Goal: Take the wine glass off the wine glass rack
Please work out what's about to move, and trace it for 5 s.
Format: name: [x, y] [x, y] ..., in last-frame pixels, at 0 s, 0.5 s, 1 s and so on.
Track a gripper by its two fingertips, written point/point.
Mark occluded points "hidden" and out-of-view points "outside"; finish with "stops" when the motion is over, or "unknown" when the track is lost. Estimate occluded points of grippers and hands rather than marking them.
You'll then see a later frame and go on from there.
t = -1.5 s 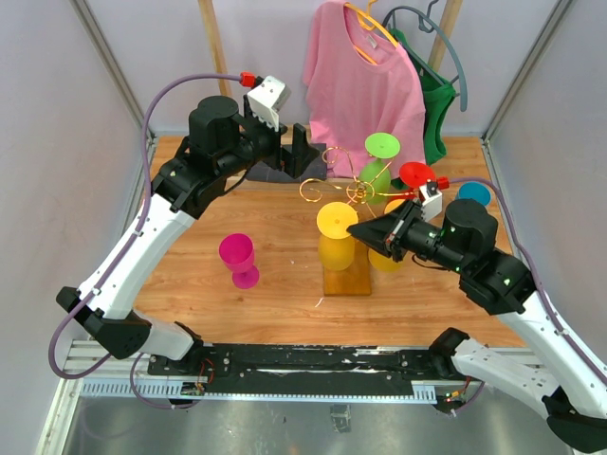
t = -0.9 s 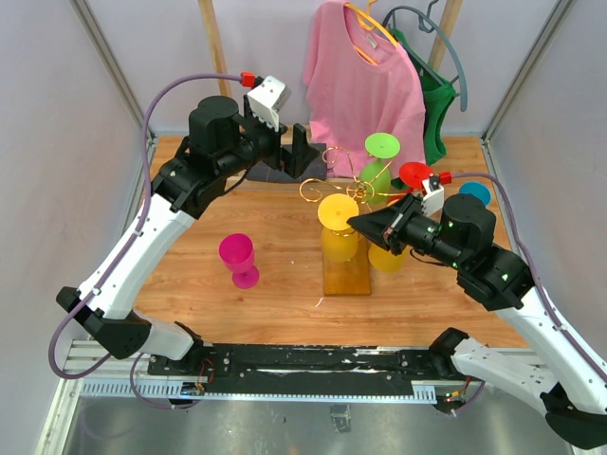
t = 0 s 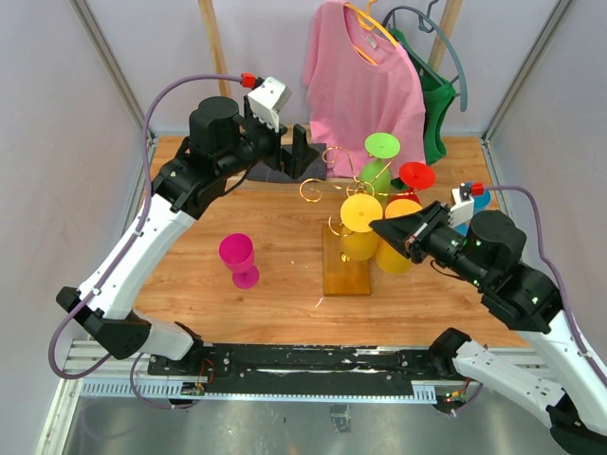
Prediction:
yellow wine glass: [360, 227] [359, 234] [358, 241] [347, 241] [330, 237] [313, 232] [301, 180] [312, 125] [342, 94] [341, 79] [339, 74]
robot's left gripper: [288, 130]/[319, 151] [288, 130]/[319, 151] [288, 130]/[319, 151] [290, 129]/[321, 149] [284, 121]/[318, 139] [267, 112]/[303, 124] [226, 97]/[266, 98] [222, 93]/[259, 91] [233, 89]/[246, 84] [272, 104]/[268, 102] [284, 104]/[278, 103]
robot's right gripper: [372, 223]/[372, 223] [374, 229]/[374, 229] [371, 234]/[371, 235] [360, 239]/[360, 240] [343, 232]/[344, 232] [330, 226]/[330, 226] [326, 191]/[326, 191] [326, 137]/[326, 138] [391, 105]/[391, 106] [370, 90]/[370, 90] [377, 87]/[377, 87]

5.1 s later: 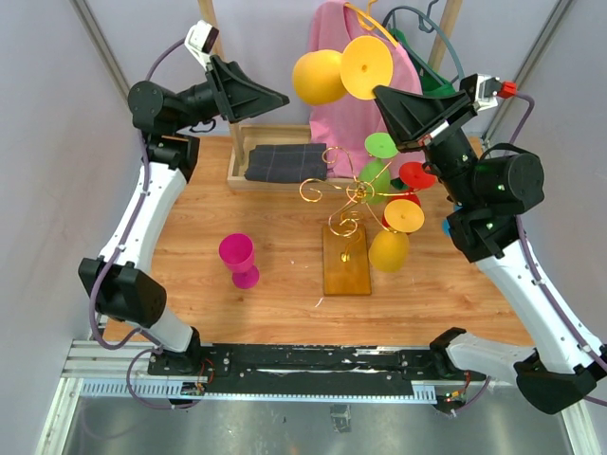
yellow wine glass: [339, 73] [333, 73] [326, 72] [317, 70] [308, 68] [259, 25] [188, 53] [182, 145] [195, 193] [197, 207] [198, 209]
robot's left gripper: [288, 99]/[282, 98] [295, 82]/[288, 84] [296, 83]/[289, 86] [289, 84]/[289, 84] [289, 81]/[289, 82] [257, 34]/[257, 34] [181, 80]/[181, 80] [192, 160]/[192, 160] [206, 189]/[206, 189] [208, 204]/[208, 204] [206, 209]/[210, 209]
robot's right gripper: [377, 87]/[376, 87] [370, 88]/[370, 88] [369, 89]/[368, 89] [384, 83]/[381, 84] [391, 101]/[359, 112] [414, 113]/[387, 113] [400, 124]/[387, 125] [393, 134]/[386, 137] [400, 145]/[395, 148] [381, 157]/[388, 167] [379, 164]/[390, 175]

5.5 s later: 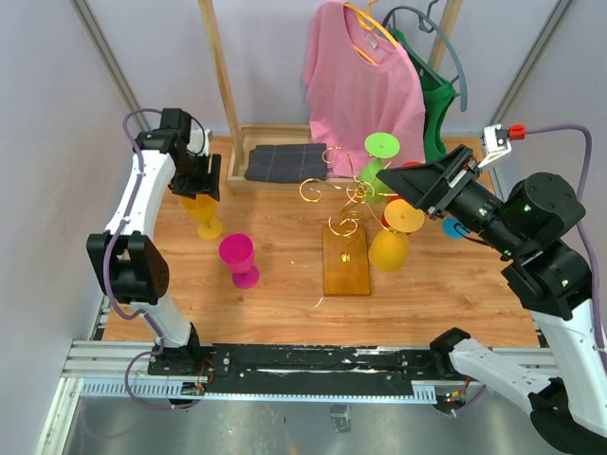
robot's left gripper: [195, 198]/[218, 198] [194, 170]/[223, 171] [197, 142]/[226, 144] [225, 126]/[250, 128] [228, 126]/[253, 128] [229, 127]/[254, 129] [229, 128]/[254, 130] [230, 128]/[254, 130] [231, 130]/[256, 132] stops
robot's right gripper: [379, 170]/[393, 180] [388, 174]/[411, 185] [423, 220]/[437, 232] [411, 225]/[419, 239] [415, 223]/[421, 235] [418, 218]/[422, 228] [415, 220]/[416, 222] stops

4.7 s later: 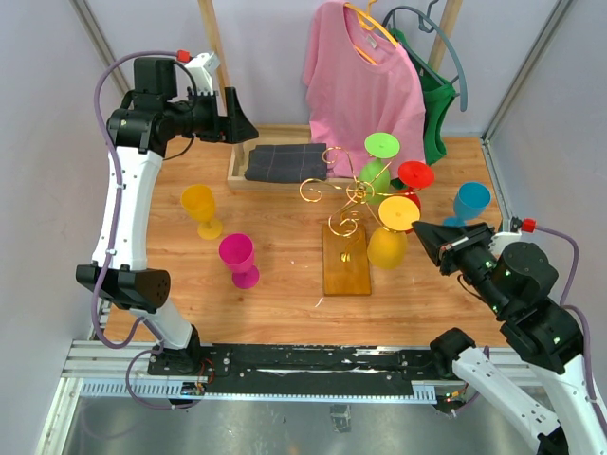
yellow wine glass: [392, 233] [395, 238] [389, 240] [390, 235] [394, 228] [398, 222] [411, 225] [430, 235] [448, 238] [445, 196] [412, 144]
robot's left gripper: [233, 131]/[258, 133] [235, 131]/[259, 133] [240, 133]/[264, 135] [240, 133]/[264, 135] [240, 133]/[264, 135] [241, 132]/[265, 134] [242, 133]/[265, 134] [242, 133]/[266, 135] [242, 130]/[266, 132] [241, 119]/[265, 122] [240, 110]/[265, 112]
robot's right gripper: [415, 222]/[415, 222] [418, 227]/[418, 228] [415, 229]/[415, 230] [409, 224]/[409, 225] [399, 211]/[399, 212] [417, 207]/[417, 207] [428, 216]/[428, 217] [458, 239]/[458, 240] [483, 231]/[483, 232] [459, 192]/[459, 192] [474, 154]/[473, 155]

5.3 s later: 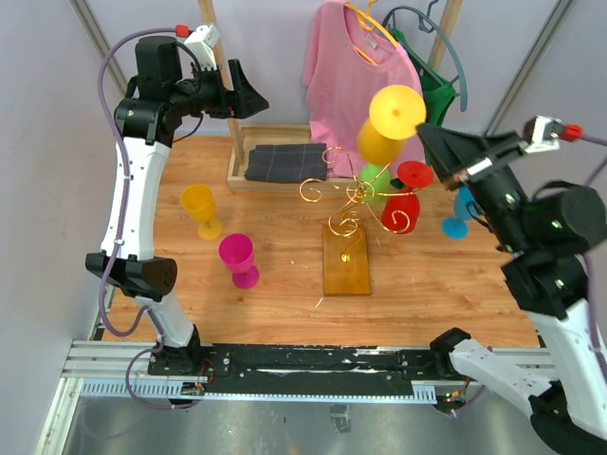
yellow wine glass: [389, 126] [336, 79] [321, 54] [317, 49] [311, 55] [308, 59] [303, 60] [295, 59] [264, 42] [227, 16] [158, 98]
robot's left gripper: [243, 102]/[267, 103] [235, 109]/[247, 97] [245, 87]/[240, 71] [269, 75]/[259, 63] [281, 63]/[268, 58] [280, 62]/[271, 61] [273, 61]/[269, 61] [269, 59]/[268, 59] [237, 41]/[237, 41] [221, 28]/[221, 28] [163, 97]/[163, 97]
robot's right gripper: [418, 124]/[418, 124] [361, 75]/[361, 75] [367, 53]/[366, 53] [365, 53]/[364, 53] [356, 62]/[356, 62] [364, 67]/[363, 67] [371, 73]/[370, 73] [378, 88]/[357, 85] [397, 110]/[372, 101] [407, 112]/[385, 99] [455, 126]/[464, 117]

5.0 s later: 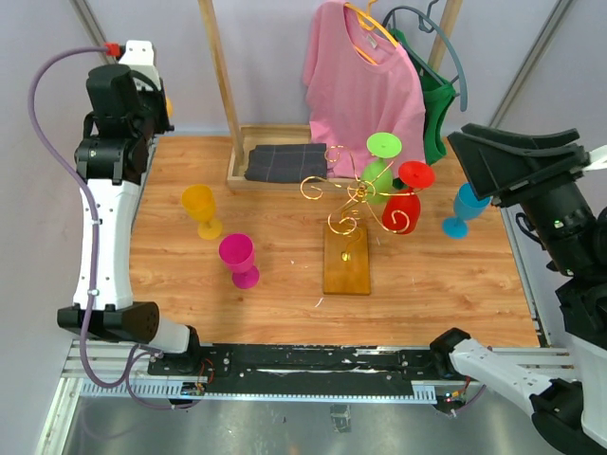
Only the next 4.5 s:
yellow wine glass: [152, 106] hidden hidden hidden [165, 217] [166, 219] stops
robot's left gripper: [160, 106]/[160, 106] [134, 162]/[134, 162] [164, 194]/[164, 194] [172, 209]/[172, 209] [175, 214]/[175, 214] [165, 215]/[183, 212] [148, 194]/[182, 190] [139, 184]/[176, 181] [152, 100]/[191, 103] [272, 106]/[301, 114]
robot's right gripper: [451, 129]/[463, 122] [458, 163]/[477, 161] [477, 172]/[497, 170] [470, 170]/[491, 169] [469, 170]/[490, 168] [467, 170]/[489, 169] [457, 174]/[481, 175] [436, 169]/[466, 179] [445, 71]/[466, 87] [453, 128]/[470, 142]

